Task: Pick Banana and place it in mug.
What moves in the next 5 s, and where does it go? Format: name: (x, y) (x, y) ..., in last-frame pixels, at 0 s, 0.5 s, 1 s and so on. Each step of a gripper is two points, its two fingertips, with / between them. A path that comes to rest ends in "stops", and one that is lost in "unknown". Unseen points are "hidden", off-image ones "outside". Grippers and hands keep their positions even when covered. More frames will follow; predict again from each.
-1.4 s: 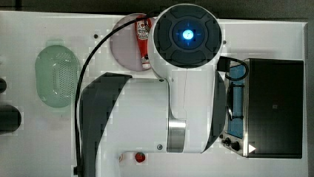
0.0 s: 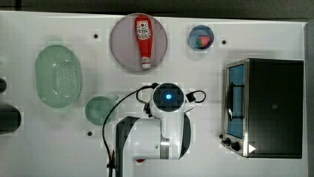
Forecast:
yellow peeled banana: hidden hidden hidden (160, 105) (162, 101) (161, 99) (141, 101) hidden (89, 104) (99, 100) (102, 108)
gripper: (174, 122)/(153, 114) (175, 109)/(154, 106) (177, 112)/(158, 109) (169, 113)/(160, 112) (172, 113)/(164, 112) (174, 103)/(161, 101) (142, 115)/(130, 111) (94, 128)/(82, 124) (91, 117)/(81, 112) (100, 115)/(86, 106) (100, 117)/(81, 106)

